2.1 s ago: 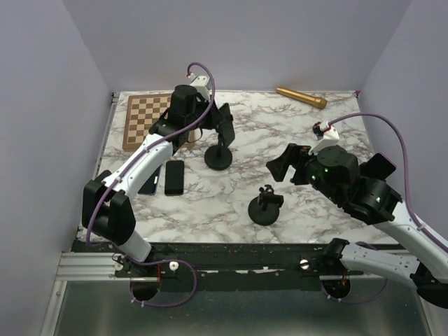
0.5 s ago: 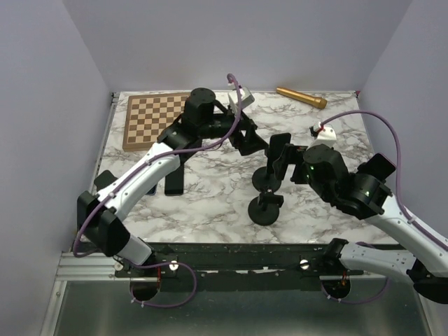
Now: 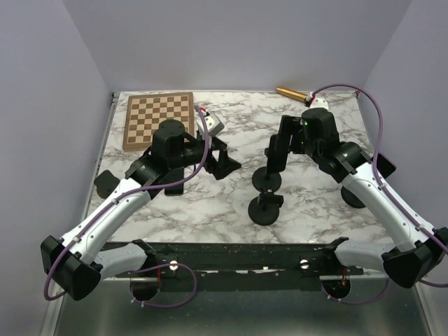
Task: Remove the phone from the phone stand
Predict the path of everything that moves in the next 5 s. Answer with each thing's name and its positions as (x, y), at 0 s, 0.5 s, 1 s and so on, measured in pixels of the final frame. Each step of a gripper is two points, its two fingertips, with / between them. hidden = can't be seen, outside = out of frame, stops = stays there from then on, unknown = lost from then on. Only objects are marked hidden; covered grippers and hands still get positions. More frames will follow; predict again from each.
robot's left gripper: (228, 146)/(241, 164) (233, 149)/(245, 169) (233, 149)/(246, 168) (233, 148)/(246, 168) (233, 149)/(247, 168) (241, 152)/(252, 163) (258, 146)/(267, 151) (265, 151)/(271, 155) (268, 153)/(272, 155) (268, 155)/(272, 157) (267, 156)/(269, 159)
robot's right gripper: (276, 138)/(301, 140) (269, 137)/(293, 134) (268, 140)/(290, 136) (267, 142)/(289, 138) (268, 144)/(287, 141) (267, 145)/(286, 142) (266, 146)/(285, 143) (266, 146)/(285, 143) (266, 146)/(285, 143) (270, 147)/(288, 143) (266, 151)/(282, 144)

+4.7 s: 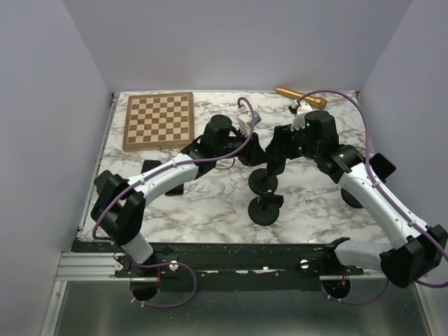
robot's left gripper: (267, 155)/(270, 157) (267, 156)/(269, 158) (265, 156)/(267, 159) (260, 152)/(262, 154) (269, 153)/(272, 155) (267, 153)/(273, 156) (255, 153)/(267, 160) (249, 156)/(262, 162) (249, 156)/(263, 163) (255, 154)/(267, 160) (255, 157)/(266, 163)
robot's right gripper: (268, 148)/(285, 143) (266, 151)/(282, 144) (265, 152)/(280, 144) (267, 150)/(279, 144) (272, 146)/(294, 146) (275, 141)/(298, 143) (270, 142)/(294, 142) (269, 144)/(290, 144) (271, 143)/(292, 143) (271, 143)/(292, 142) (271, 142)/(297, 140)

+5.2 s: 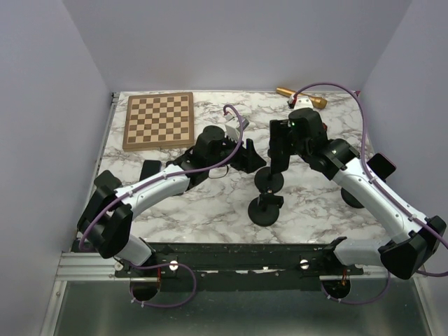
black round-base phone stand: (271, 169) (271, 169) (271, 169) (271, 169) (271, 168) (270, 167) (268, 167) (268, 169) (261, 171) (264, 169) (267, 165)
robot's left gripper: (255, 156)/(266, 163) (254, 155)/(267, 162) (254, 156)/(266, 163) (260, 150)/(271, 156) (269, 151)/(275, 154) (271, 151)/(274, 153) (269, 154)/(271, 156) (268, 159)/(270, 161) (261, 153)/(271, 161) (269, 150)/(274, 154) (273, 149)/(277, 152)
robot's right gripper: (271, 142)/(297, 139) (270, 145)/(293, 142) (270, 143)/(290, 139) (269, 142)/(289, 138) (268, 142)/(288, 138) (269, 141)/(288, 137) (265, 145)/(281, 137) (266, 150)/(281, 139) (263, 148)/(280, 142) (266, 144)/(283, 139) (269, 141)/(286, 137)

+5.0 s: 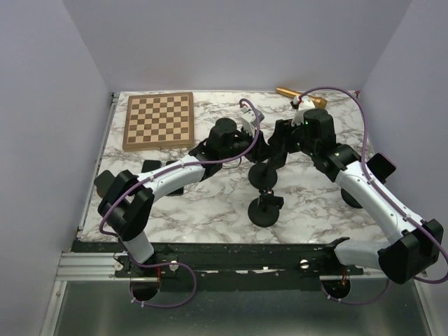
black phone: (279, 150) (279, 150) (279, 150) (277, 152) (276, 155) (272, 159) (264, 152) (240, 153) (210, 171) (198, 180) (199, 181)
robot's left gripper: (273, 149)/(277, 152) (273, 150)/(278, 153) (273, 150)/(277, 152) (270, 154)/(272, 156) (270, 157)/(271, 159) (270, 151)/(270, 152) (233, 139)/(245, 147) (150, 118)/(178, 122) (123, 134)/(153, 132) (111, 135)/(141, 130) (109, 136)/(139, 131)
robot's right gripper: (269, 141)/(287, 137) (268, 140)/(286, 136) (269, 140)/(287, 135) (264, 146)/(280, 137) (264, 150)/(278, 139) (260, 149)/(273, 139) (262, 134)/(277, 130) (214, 141)/(231, 143) (190, 169)/(208, 169) (188, 165)/(206, 167) (192, 170)/(209, 172)

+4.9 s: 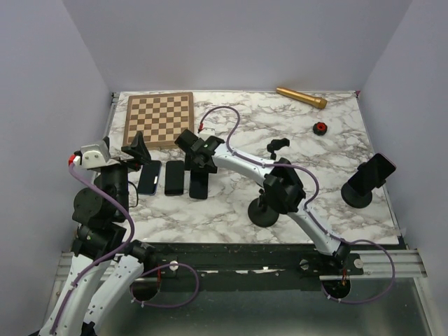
robot's left gripper: (109, 135)/(140, 131) (109, 136)/(139, 131) (110, 135)/(140, 130) (116, 134)/(145, 129) (123, 132)/(153, 129) (130, 132)/(160, 130) (133, 132)/(162, 130) (134, 132)/(163, 130) (144, 133)/(172, 135) (152, 135)/(181, 139) (153, 135)/(182, 139)
robot's right gripper: (191, 170)/(208, 172) (191, 168)/(207, 170) (189, 169)/(207, 170) (186, 168)/(207, 170) (192, 167)/(215, 166) (226, 146)/(251, 146) (316, 122)/(340, 136) (361, 130)/(383, 149) (383, 136)/(407, 157) (375, 153)/(399, 172) (370, 159)/(393, 178)

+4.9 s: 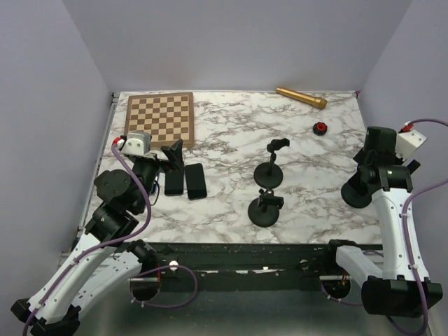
black phone with purple edge: (372, 174) (370, 175) (353, 168) (335, 166) (318, 165) (315, 165) (315, 165) (312, 166) (306, 167) (306, 172) (308, 175)
black round-base phone stand: (362, 186) (361, 186) (342, 178) (324, 175) (307, 174) (304, 174) (304, 174) (302, 175) (295, 178) (296, 186) (298, 190)
robot's left gripper: (153, 135)/(182, 139) (154, 134)/(183, 139) (168, 134)/(195, 142) (244, 158)/(258, 175) (292, 163)/(302, 174) (300, 165)/(308, 172) (305, 162)/(310, 166) (304, 163)/(308, 166) (296, 167)/(299, 170) (298, 170)/(300, 173) (301, 175)/(303, 178)
robot's right gripper: (371, 159)/(394, 178) (369, 161)/(388, 177) (347, 157)/(368, 167) (317, 155)/(337, 158) (310, 155)/(329, 157) (307, 156)/(325, 158) (306, 155)/(324, 157) (306, 155)/(325, 157) (297, 158)/(314, 158) (298, 162)/(315, 159) (300, 166)/(318, 163)

